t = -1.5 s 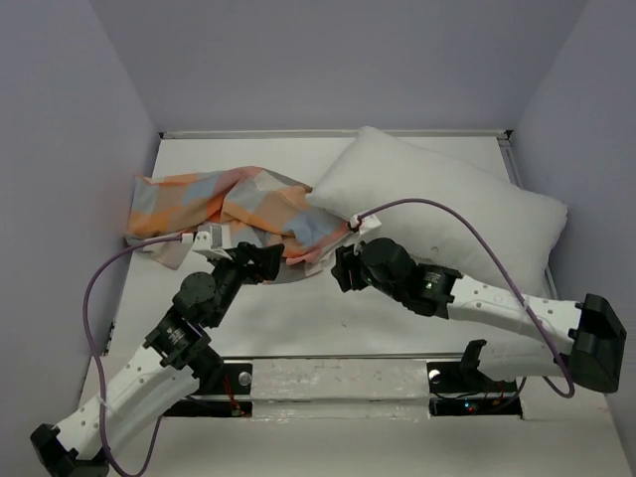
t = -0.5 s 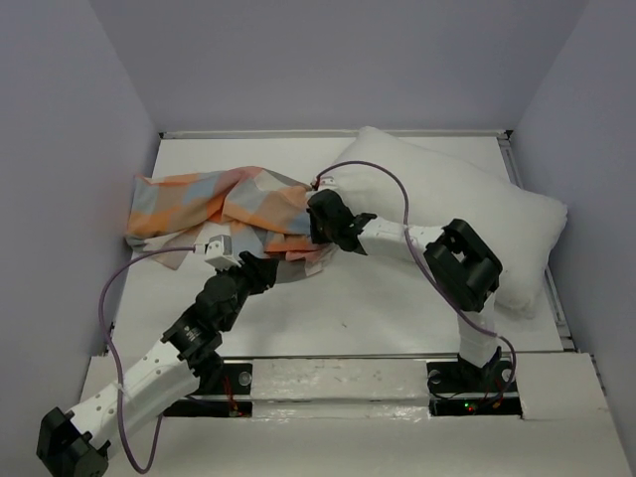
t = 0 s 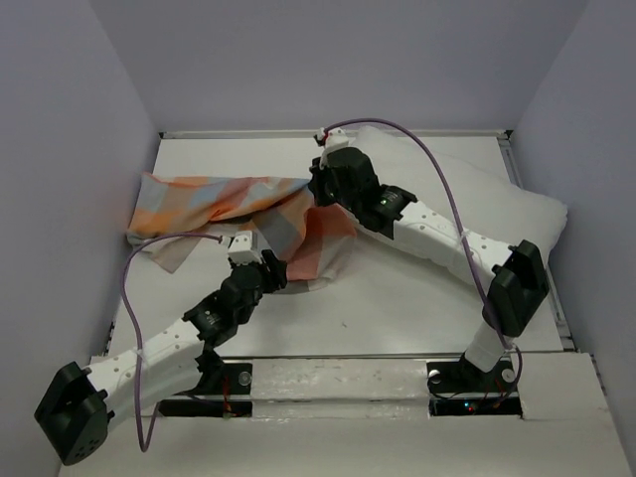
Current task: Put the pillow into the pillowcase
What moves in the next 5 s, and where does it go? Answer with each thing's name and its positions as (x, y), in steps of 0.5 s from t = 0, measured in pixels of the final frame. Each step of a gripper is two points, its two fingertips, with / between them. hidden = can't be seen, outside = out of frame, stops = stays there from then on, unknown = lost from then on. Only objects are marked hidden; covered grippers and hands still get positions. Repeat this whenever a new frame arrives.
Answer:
white pillow: (442, 213) (442, 213) (442, 213) (442, 213) (442, 213) (443, 212) (439, 222) (421, 267) (428, 280) (422, 273) (415, 272)
orange and blue checked pillowcase: (244, 225) (245, 227) (246, 230) (246, 232) (248, 235) (248, 234) (245, 233) (233, 228) (232, 227) (230, 224) (235, 215)
robot's left gripper: (265, 263)/(285, 262) (283, 242)/(311, 246) (283, 222)/(283, 222) (266, 217)/(266, 217) (294, 212)/(294, 212) (314, 204)/(314, 204) (302, 196)/(302, 196) (292, 182)/(292, 182) (286, 178)/(286, 178) (297, 187)/(297, 187) (314, 167)/(314, 167)
robot's right gripper: (311, 184)/(311, 184) (313, 193)/(313, 193) (315, 190)/(315, 190) (300, 181)/(300, 181) (344, 171)/(373, 162) (370, 157)/(398, 148) (401, 156)/(401, 156) (386, 238)/(386, 238) (370, 252)/(370, 252) (349, 238)/(349, 238) (340, 250)/(340, 250)

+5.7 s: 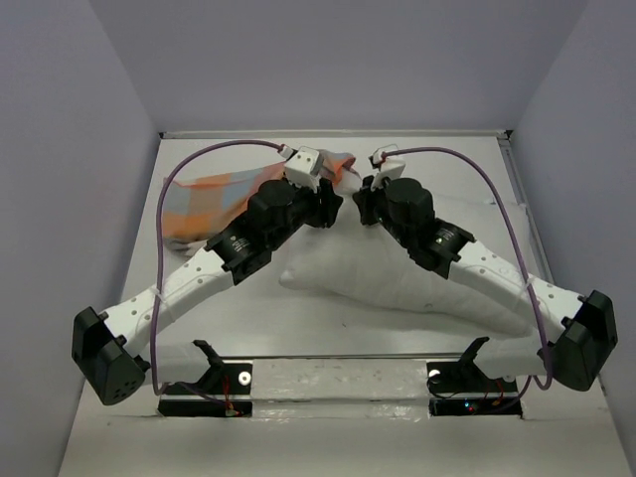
white pillow: (413, 254) (425, 252) (435, 251) (442, 250) (443, 248) (449, 233) (446, 230) stops
orange and blue checked pillowcase: (248, 202) (270, 195) (272, 195) (274, 197) (274, 200) (279, 219) (275, 222) (271, 228) (267, 236) stops
robot's left gripper: (322, 191)/(342, 198) (264, 224)/(290, 223) (300, 226)/(322, 230) (315, 218)/(321, 219) (310, 218)/(310, 218) (332, 260)/(332, 260) (330, 259)/(330, 259) (370, 289)/(370, 289) (352, 265)/(377, 284) (324, 253)/(352, 263) (337, 249)/(342, 251)
robot's right gripper: (356, 193)/(356, 193) (366, 198)/(366, 198) (384, 193)/(384, 193) (386, 194)/(386, 194) (390, 187)/(390, 187) (400, 168)/(400, 168) (395, 175)/(395, 175) (387, 174)/(387, 174) (367, 207)/(391, 207) (374, 239)/(400, 235) (377, 243)/(377, 243)

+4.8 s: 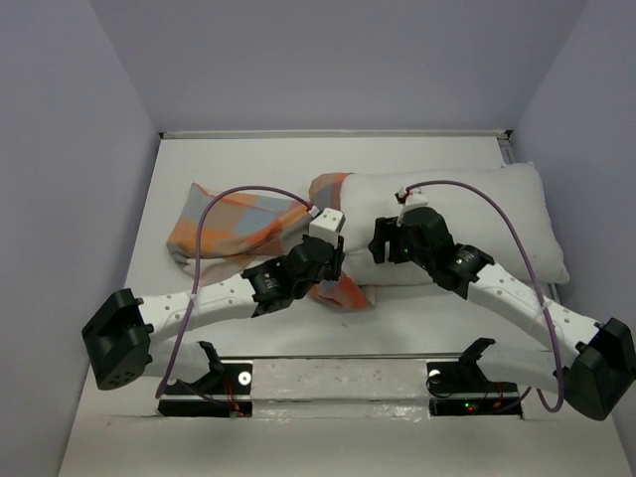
white pillow: (446, 229) (444, 229) (443, 230) (443, 230) (412, 230) (409, 238) (407, 248) (404, 258) (397, 270) (395, 277) (395, 280)
orange and blue checked pillowcase: (266, 241) (265, 241) (264, 241) (264, 241) (274, 259) (265, 264) (255, 267) (245, 270) (230, 273) (227, 279) (226, 283)
robot's left gripper: (334, 251)/(343, 254) (341, 243)/(341, 243) (330, 248)/(354, 258) (355, 256)/(355, 256) (393, 272)/(393, 272) (366, 262)/(395, 281) (297, 200)/(329, 200) (320, 202)/(320, 202) (323, 198)/(323, 198) (323, 198)/(328, 198) (305, 197)/(329, 200)
robot's right gripper: (371, 246)/(392, 241) (382, 242)/(382, 242) (383, 243)/(383, 243) (379, 246)/(379, 246) (372, 238)/(372, 238) (368, 262)/(368, 262) (361, 267)/(361, 267) (335, 282)/(335, 282) (329, 266)/(352, 256) (336, 230)/(355, 215) (342, 232)/(342, 232)

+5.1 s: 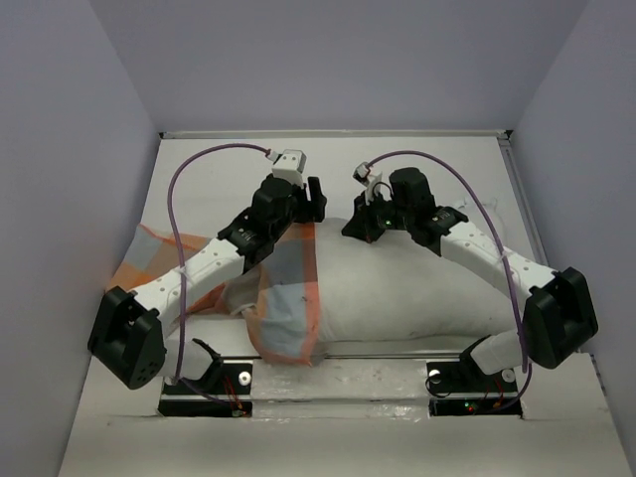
white pillow: (395, 280) (395, 279) (395, 280) (396, 279) (402, 274) (413, 269) (415, 260) (413, 255) (412, 254) (412, 254) (409, 249)
orange and blue checked pillowcase: (226, 283) (226, 282) (227, 282) (231, 274) (247, 255) (267, 235) (268, 218) (268, 213) (268, 215) stops
robot's left gripper: (302, 196)/(326, 199) (307, 215)/(326, 219) (313, 210)/(313, 210) (346, 210)/(346, 210) (366, 215)/(366, 215) (376, 192)/(376, 192) (378, 214)/(378, 214) (339, 220)/(370, 228) (280, 267)/(311, 270) (286, 256)/(302, 257) (304, 247)/(304, 247)
robot's right gripper: (343, 232)/(343, 232) (348, 226)/(348, 226) (349, 226)/(349, 226) (344, 230)/(344, 230) (345, 212)/(345, 212) (362, 209)/(362, 209) (365, 189)/(365, 189) (381, 166)/(397, 175) (339, 230)/(360, 223) (329, 253)/(357, 237) (337, 245)/(337, 245)

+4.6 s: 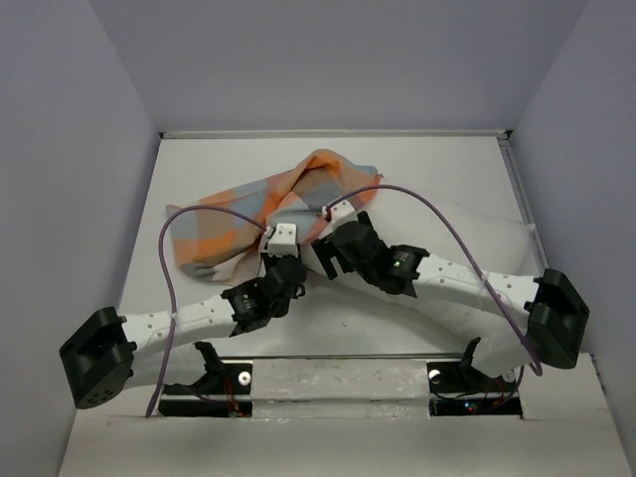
white pillow: (412, 254) (408, 248) (398, 241) (382, 247) (377, 257) (383, 253) (387, 246) (368, 257) (366, 258) (352, 264) (348, 275)
orange and blue checked pillowcase: (268, 216) (267, 219) (262, 221) (256, 229) (254, 235) (256, 254) (258, 282) (252, 289) (250, 288) (235, 266) (238, 229)
robot's left gripper: (288, 253)/(294, 253) (310, 247)/(310, 247) (361, 206)/(361, 206) (341, 248)/(341, 248) (328, 248)/(328, 248) (366, 263)/(366, 263) (378, 270)/(386, 275) (316, 206)/(345, 213) (304, 220)/(312, 220) (338, 198)/(338, 198) (338, 189)/(338, 189)
robot's right gripper: (328, 255)/(357, 238) (335, 239)/(335, 239) (344, 201)/(344, 201) (328, 210)/(334, 210) (354, 253)/(386, 244) (359, 231)/(359, 231) (361, 238)/(361, 238) (358, 260)/(381, 259) (374, 223)/(393, 223) (357, 264)/(357, 264) (359, 233)/(387, 227)

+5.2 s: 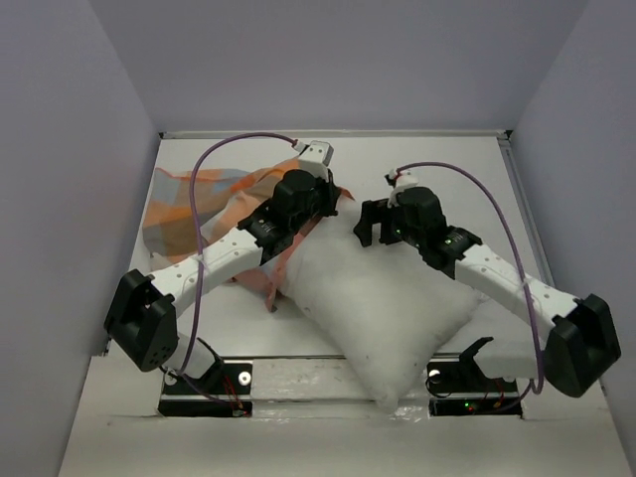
white pillow: (348, 276) (343, 278) (344, 271) (355, 260) (365, 236) (366, 235) (366, 235) (366, 235) (366, 234) (366, 227) (349, 221)
orange and blue checked pillowcase: (238, 227) (240, 225) (255, 220) (268, 216) (275, 201) (277, 199) (277, 199) (277, 199) (277, 197) (278, 194) (255, 206)
robot's left gripper: (341, 191)/(341, 191) (355, 190)/(355, 190) (366, 207)/(366, 207) (375, 203)/(375, 203) (331, 214)/(362, 220) (294, 260)/(322, 264) (296, 240)/(315, 243) (308, 239)/(329, 244) (317, 236)/(317, 236) (323, 244)/(323, 244) (335, 246)/(335, 246)
robot's right gripper: (354, 229)/(383, 221) (337, 232)/(337, 232) (343, 205)/(343, 205) (363, 193)/(363, 193) (375, 171)/(397, 175) (336, 242)/(362, 231) (335, 256)/(365, 241) (338, 251)/(368, 238) (336, 251)/(365, 239) (350, 226)/(350, 226) (328, 222)/(328, 222)

